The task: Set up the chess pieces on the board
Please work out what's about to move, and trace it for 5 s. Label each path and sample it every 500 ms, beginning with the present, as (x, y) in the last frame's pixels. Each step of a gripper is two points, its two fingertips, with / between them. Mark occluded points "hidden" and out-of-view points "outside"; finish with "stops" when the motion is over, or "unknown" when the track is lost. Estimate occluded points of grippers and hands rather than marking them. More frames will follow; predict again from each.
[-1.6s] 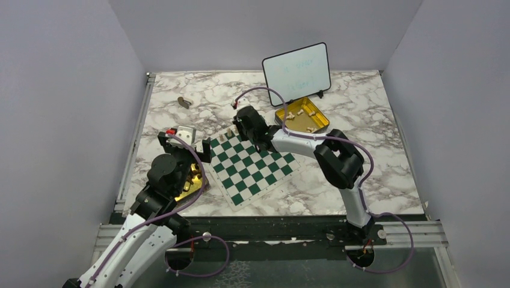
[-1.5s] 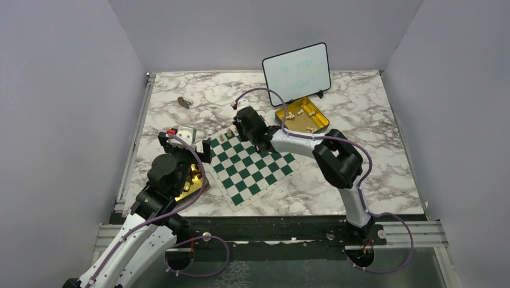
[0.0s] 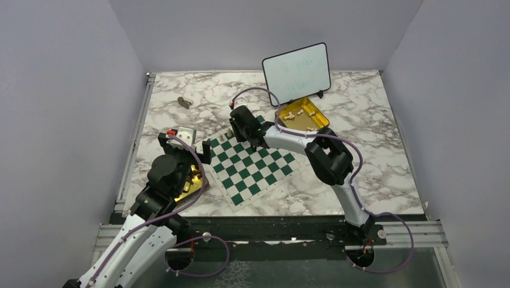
robot's left gripper: (181, 133)/(208, 138) (183, 133)/(210, 139) (209, 137)/(232, 147) (228, 138)/(247, 151) (227, 138)/(245, 153) (224, 136)/(244, 151) (223, 136)/(243, 150) (223, 135)/(243, 150) (222, 135)/(242, 149) (219, 137)/(241, 147) (231, 142)/(249, 146)
robot's right gripper: (237, 134)/(243, 132) (238, 131)/(245, 129) (254, 111)/(262, 109) (296, 107)/(302, 106) (297, 109)/(301, 107) (292, 115)/(296, 114) (290, 117)/(294, 115) (291, 117)/(294, 116) (296, 120)/(298, 119) (300, 119)/(303, 118) (300, 119)/(303, 119)

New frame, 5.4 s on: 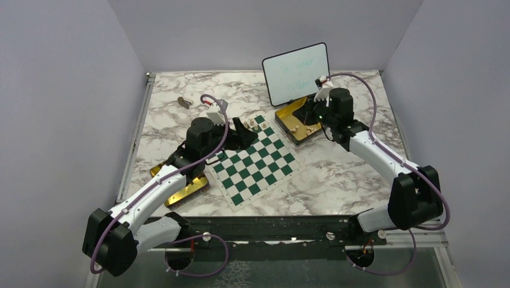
robot's left gripper: (242, 133)/(257, 134) (237, 132)/(254, 136) (228, 137)/(245, 144) (227, 137)/(245, 145) (226, 137)/(244, 145) (226, 137)/(244, 145) (226, 137)/(244, 145) (226, 137)/(244, 144) (226, 137)/(244, 144) (226, 137)/(244, 145) (232, 135)/(249, 141)
robot's right gripper: (294, 112)/(294, 112) (298, 117)/(302, 117) (298, 124)/(303, 123) (295, 125)/(300, 124) (292, 126)/(297, 125) (292, 126)/(298, 125) (293, 124)/(299, 123) (293, 125)/(298, 124) (294, 126)/(297, 126) (299, 123)/(301, 122) (300, 111)/(302, 110)

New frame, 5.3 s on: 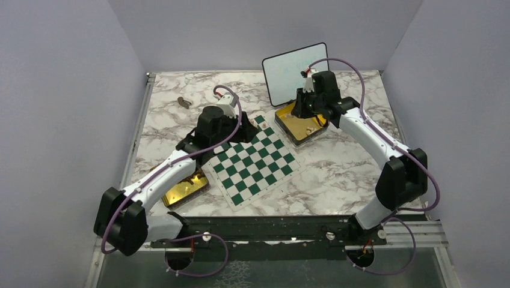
cream chess piece: (290, 116) (281, 121) (279, 121) (280, 121) (277, 122) hidden hidden (205, 142) (206, 146) stops
robot's left gripper: (246, 128)/(258, 130) (268, 118)/(274, 118) (272, 122)/(278, 121) (277, 121)/(281, 121) (276, 122)/(277, 122) (261, 125)/(263, 125) (220, 125)/(221, 125) (204, 136)/(205, 136) (206, 144)/(207, 144) stops
robot's right gripper: (293, 112)/(295, 112) (284, 121)/(286, 121) (283, 120)/(284, 120) (282, 120)/(284, 120) (282, 122)/(284, 122) (288, 129)/(290, 129) (293, 132)/(295, 131) stops

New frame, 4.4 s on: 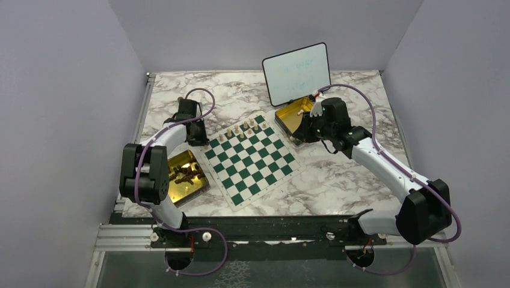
cream chess piece: (296, 141) (295, 140) (292, 136) (282, 125) (271, 116) hidden (260, 119) stops
robot's left gripper: (206, 143)/(207, 143) (205, 144)/(208, 143) (201, 142)/(210, 140) (199, 126)/(214, 124) (201, 138)/(221, 135) (201, 135)/(220, 133) (201, 135)/(220, 133) (199, 135)/(219, 133) (199, 135)/(219, 133) stops
robot's right gripper: (294, 134)/(296, 134) (294, 135)/(296, 134) (293, 131)/(295, 131) (284, 122)/(286, 122) (271, 114)/(273, 113) (263, 108)/(264, 108) (259, 115)/(261, 114) (259, 116)/(260, 116) (258, 116)/(261, 115) (255, 115)/(262, 112) (264, 105)/(271, 102)

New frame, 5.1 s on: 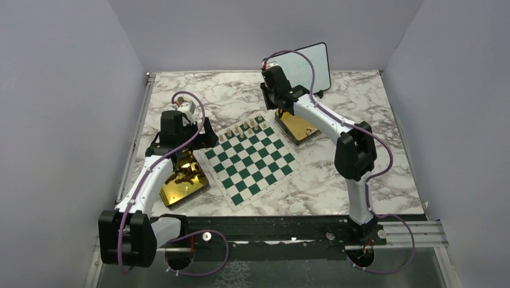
cream chess pawn: hidden (300, 112) (300, 112) (300, 112) (300, 113) (300, 117) (300, 119) (300, 120) (299, 118) (288, 117) (281, 128)
robot's left gripper: (197, 139)/(217, 137) (198, 139)/(218, 137) (199, 139)/(218, 137) (200, 139)/(219, 137) (200, 138)/(219, 137) (201, 138)/(220, 137) (201, 138)/(220, 136) (202, 138)/(221, 135) (227, 135)/(243, 134) (246, 117)/(260, 117) (266, 120)/(279, 123)
robot's right gripper: (270, 103)/(275, 101) (295, 106)/(300, 106) (301, 107)/(305, 108) (302, 106)/(306, 106) (299, 107)/(303, 108) (299, 113)/(303, 113) (298, 115)/(301, 115) (299, 118)/(302, 118) (300, 116)/(303, 116) (289, 115)/(291, 116) (279, 129)/(281, 130)

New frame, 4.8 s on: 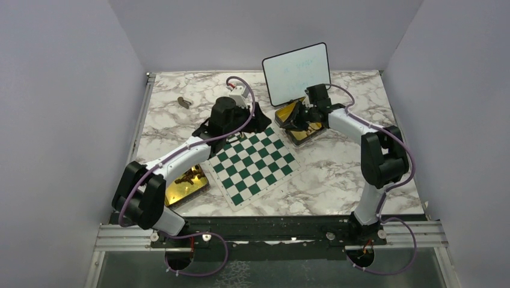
robot's left gripper: (258, 118)/(271, 120) (277, 124)/(287, 128) (275, 125)/(283, 127) (276, 126)/(281, 128) (277, 124)/(281, 125) (277, 125)/(279, 126) (267, 133)/(269, 133) (226, 137)/(227, 137) (211, 153)/(212, 153) stops
robot's right gripper: (282, 127)/(283, 128) (278, 124)/(280, 125) (278, 122)/(279, 123) (278, 121)/(279, 123) (278, 121)/(279, 123) (278, 122)/(279, 124) (278, 118)/(285, 124) (282, 121)/(295, 130) (284, 126)/(298, 133) stops

